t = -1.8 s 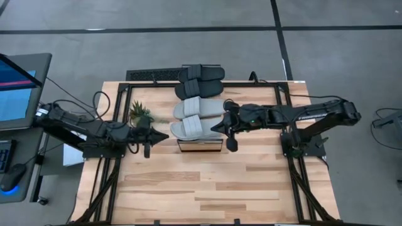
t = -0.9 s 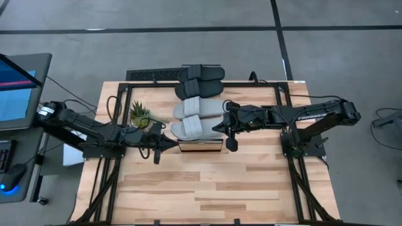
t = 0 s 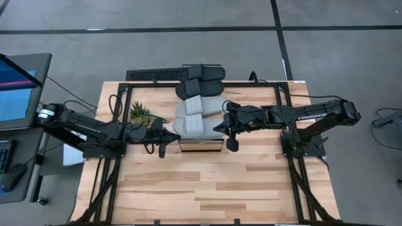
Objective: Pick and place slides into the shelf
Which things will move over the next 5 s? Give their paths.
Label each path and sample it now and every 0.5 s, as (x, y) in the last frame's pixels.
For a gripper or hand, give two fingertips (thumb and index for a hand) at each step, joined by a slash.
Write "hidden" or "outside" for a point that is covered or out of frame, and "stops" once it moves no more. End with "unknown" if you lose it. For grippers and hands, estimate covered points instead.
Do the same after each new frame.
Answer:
robot's left gripper: (181, 136)/(181, 136) (181, 139)/(181, 139) (178, 138)/(178, 138) (178, 124)/(178, 124) (197, 133)/(197, 133) (198, 138)/(198, 138) stops

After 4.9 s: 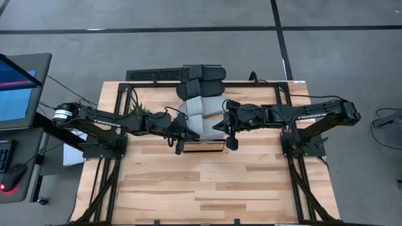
robot's left gripper: (198, 139)/(198, 139) (197, 139)/(197, 139) (197, 139)/(197, 139) (199, 138)/(199, 138) (197, 140)/(197, 141) (185, 121)/(184, 128) (146, 102)/(146, 110) (147, 120)/(146, 126) (144, 128)/(141, 135) (152, 134)/(150, 140) (156, 131)/(154, 136)
robot's right gripper: (213, 128)/(213, 128) (213, 128)/(213, 128) (213, 127)/(213, 127) (213, 127)/(213, 127) (213, 127)/(213, 127) (214, 125)/(214, 125) (243, 106)/(243, 106) (252, 114)/(252, 114) (273, 117)/(273, 117) (271, 121)/(271, 121) (270, 120)/(270, 120)

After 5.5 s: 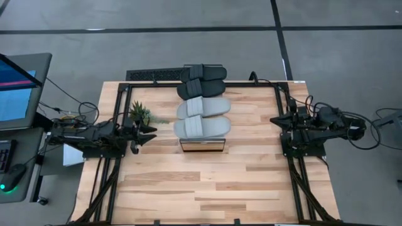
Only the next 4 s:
human hand: outside outside outside outside (1, 176)/(7, 167) (4, 171)/(16, 164) (7, 172)/(19, 166) stops

